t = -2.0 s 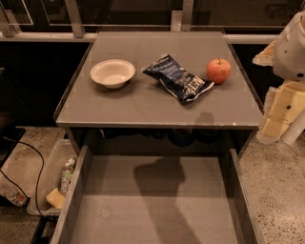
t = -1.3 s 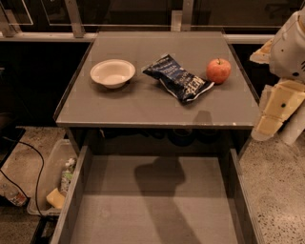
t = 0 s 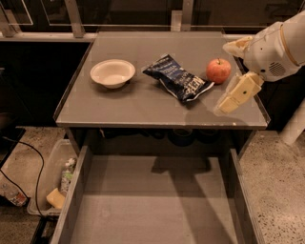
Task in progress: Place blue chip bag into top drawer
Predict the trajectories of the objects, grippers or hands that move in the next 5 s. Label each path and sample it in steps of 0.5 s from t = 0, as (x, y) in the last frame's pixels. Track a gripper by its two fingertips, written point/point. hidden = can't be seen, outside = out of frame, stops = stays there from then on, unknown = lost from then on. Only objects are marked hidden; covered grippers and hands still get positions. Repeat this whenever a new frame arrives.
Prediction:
white robot gripper with yellow fingers: (217, 112)/(224, 47) (207, 108)/(215, 46) (193, 102)/(203, 46) (183, 97)/(195, 48) (176, 98)/(191, 55) (171, 98)/(187, 60) (170, 97)/(183, 65) (171, 90)/(180, 71) (173, 86)/(178, 74) (174, 82)/(178, 76) (180, 82)/(184, 75)

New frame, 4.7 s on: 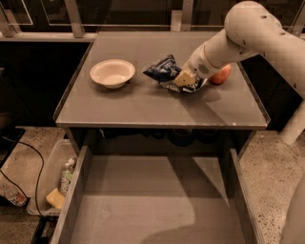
blue chip bag: (175, 75) (181, 77) (190, 78) (200, 87) (208, 96) (210, 104) (200, 126) (187, 154) (174, 175) (162, 189) (159, 184)
white robot gripper with yellow fingers: (175, 82)/(179, 76) (182, 82)/(187, 75) (190, 83)/(194, 74) (201, 93)/(209, 81) (210, 103)/(218, 89) (213, 111)/(221, 97) (203, 134)/(211, 119) (192, 163)/(198, 147) (179, 184)/(184, 169) (168, 198)/(172, 184) (163, 193)/(167, 181)

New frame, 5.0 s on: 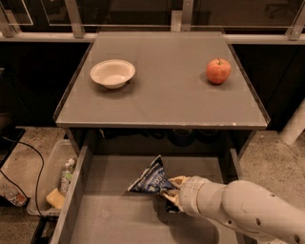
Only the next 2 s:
white robot gripper with yellow fingers: (163, 193)/(167, 181) (164, 189)/(169, 178) (163, 189)/(169, 177) (161, 195)/(173, 174) (154, 211)/(184, 161)

